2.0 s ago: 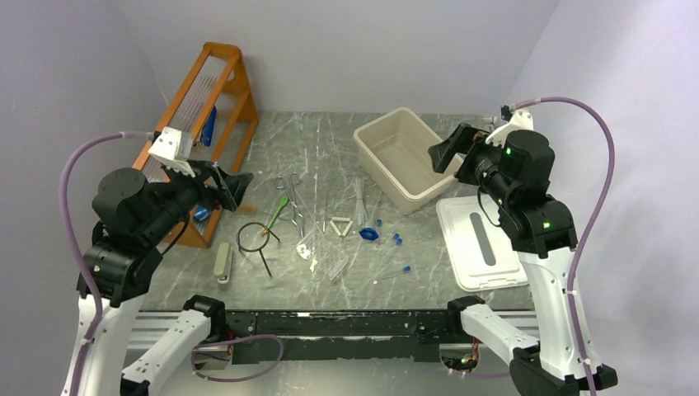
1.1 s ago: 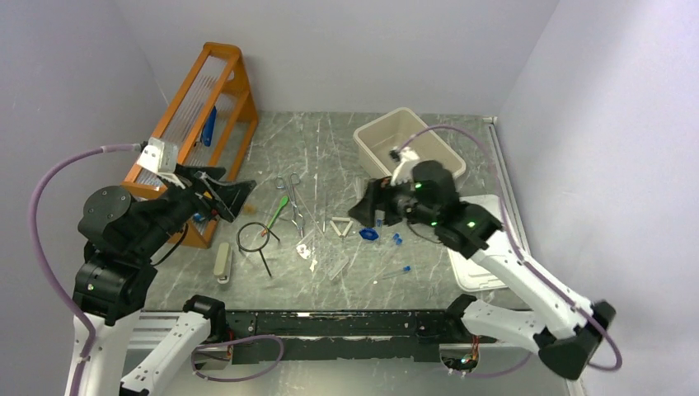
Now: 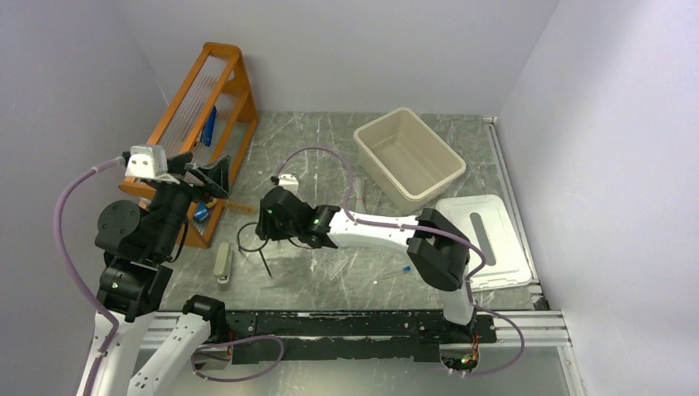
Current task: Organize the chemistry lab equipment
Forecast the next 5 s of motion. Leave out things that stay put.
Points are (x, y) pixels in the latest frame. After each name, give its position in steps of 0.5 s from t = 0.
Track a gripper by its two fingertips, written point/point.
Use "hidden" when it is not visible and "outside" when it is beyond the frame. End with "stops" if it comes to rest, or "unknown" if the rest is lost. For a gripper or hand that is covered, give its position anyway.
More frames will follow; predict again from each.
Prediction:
black wire tripod stand: (258, 242) (256, 238) (264, 215) (306, 161) (315, 151) (315, 154) (313, 154) (320, 149) (359, 120) (402, 116) (398, 141)
robot's left gripper: (192, 150)/(227, 153) (190, 150)/(225, 151) (170, 145)/(208, 144) (250, 156)/(272, 153) (303, 156)/(309, 153) (307, 151)/(308, 151) (304, 156)/(304, 156) (299, 151)/(303, 150) (287, 134)/(307, 134) (276, 144)/(298, 147) (274, 153)/(296, 155)
robot's right gripper: (257, 231)/(268, 230) (256, 231)/(257, 231) (256, 202)/(257, 202) (304, 142)/(304, 142) (313, 140)/(313, 140) (314, 147)/(319, 148) (319, 143)/(326, 144) (321, 146)/(321, 146) (350, 116)/(350, 116) (425, 118)/(425, 118) (415, 141)/(415, 141)

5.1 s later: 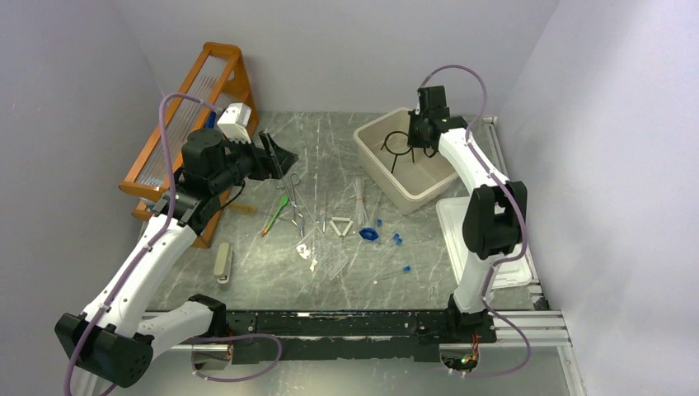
metal tweezers: (324, 213) (324, 213) (324, 213) (324, 213) (324, 213) (324, 213) (324, 213) (320, 198) (356, 173) (399, 155) (398, 170)
robot's left gripper: (274, 154)/(296, 156) (275, 158)/(298, 159) (273, 158)/(296, 159) (259, 159)/(287, 160) (246, 161)/(276, 163) (251, 169)/(280, 171) (252, 170)/(280, 172) (252, 170)/(280, 172) (258, 171)/(285, 174) stops
robot's right gripper: (412, 143)/(412, 143) (408, 140)/(408, 140) (401, 136)/(409, 135) (402, 121)/(416, 122) (345, 174)/(360, 172) (323, 204)/(335, 203) (323, 204)/(329, 203) (317, 197)/(318, 197) (353, 122)/(354, 122) (395, 138)/(395, 138) (390, 162)/(390, 162)

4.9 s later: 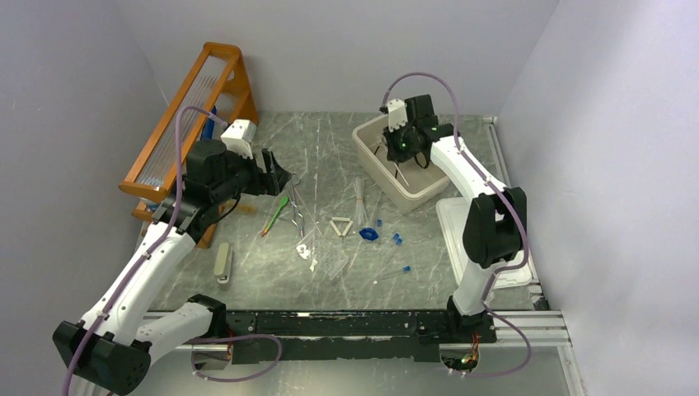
robot's left gripper: (264, 170)/(290, 174) (266, 171)/(291, 175) (266, 170)/(291, 174) (266, 170)/(291, 173) (263, 171)/(288, 174) (237, 163)/(266, 163) (236, 163)/(264, 163) (230, 162)/(261, 162) (227, 164)/(259, 164) stops
robot's right gripper: (390, 158)/(390, 157) (391, 180)/(391, 179) (390, 183)/(391, 182) (386, 174)/(393, 171) (378, 153)/(389, 152) (304, 203)/(322, 200) (286, 204)/(299, 202) (289, 208)/(299, 206) (292, 207)/(297, 206) (288, 189)/(293, 188) (305, 171)/(305, 171)

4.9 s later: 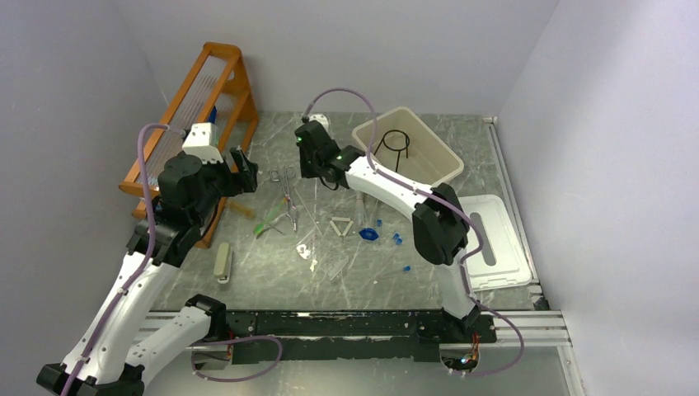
metal crucible tongs: (287, 197) (287, 197) (287, 197) (287, 197) (287, 197) (301, 182) (306, 186) (309, 194) (304, 193) (301, 191) (304, 184)
robot's left gripper: (224, 165)/(256, 164) (229, 170)/(259, 169) (230, 171)/(260, 170) (230, 173)/(260, 171) (230, 174)/(259, 171) (246, 190)/(271, 184) (280, 189)/(298, 179) (299, 183)/(308, 176) (308, 182)/(309, 182) (307, 182)/(307, 182) (302, 182)/(309, 178)
robot's right gripper: (304, 169)/(304, 169) (287, 192)/(295, 191) (283, 197)/(291, 196) (285, 196)/(291, 195) (289, 195)/(290, 195) (297, 172)/(297, 172) (308, 183)/(308, 183) (310, 193)/(310, 193) (306, 194)/(306, 194) (298, 198)/(304, 196) (300, 197)/(301, 196)

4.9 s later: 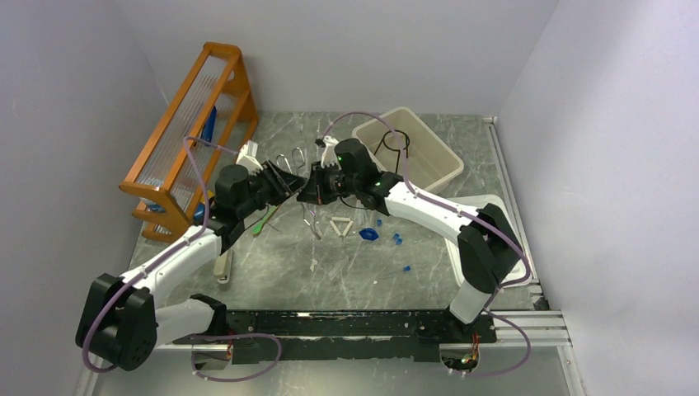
metal crucible tongs: (300, 189) (331, 144) (364, 146) (393, 149) (392, 162) hidden hidden hidden hidden hidden hidden
robot's left gripper: (303, 183)/(308, 180) (297, 169)/(311, 163) (280, 175)/(300, 174) (278, 181)/(298, 180) (279, 182)/(298, 180) (278, 181)/(297, 179) (276, 181)/(296, 179) (265, 182)/(287, 180) (237, 174)/(261, 170) stops
robot's right gripper: (300, 197)/(301, 197) (328, 161)/(329, 161) (394, 134)/(395, 134) (394, 159)/(394, 159) (389, 178)/(389, 178) (387, 181)/(390, 180) (388, 171)/(395, 168) (372, 151)/(386, 148) (320, 199)/(332, 195) (304, 219)/(313, 215) (307, 215)/(308, 215)

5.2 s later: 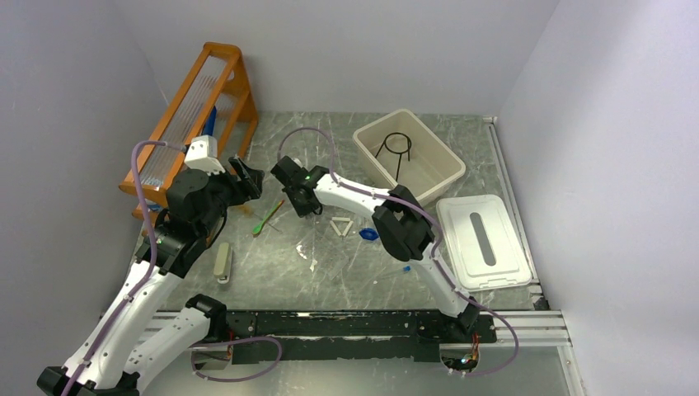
clear glass rod: (308, 210) (330, 153) (379, 136) (404, 156) hidden hidden hidden hidden hidden hidden hidden
bundle of clear plastic pipettes: (360, 201) (360, 201) (360, 201) (360, 201) (360, 201) (360, 201) (360, 201) (360, 201) (357, 200) (365, 177) (390, 133)
robot's left gripper: (237, 175)/(261, 171) (236, 176)/(261, 172) (248, 175)/(271, 174) (249, 176)/(272, 174) (253, 178)/(276, 176) (255, 178)/(278, 176) (254, 178)/(278, 175) (249, 179)/(273, 175) stops
robot's right gripper: (307, 212)/(307, 212) (307, 162)/(307, 162) (392, 135)/(392, 135) (399, 161)/(399, 161) (397, 178)/(400, 177) (392, 170)/(400, 167) (351, 171)/(369, 167) (355, 200)/(370, 197) (350, 202)/(356, 200) (346, 181)/(349, 180) (403, 142)/(406, 142)

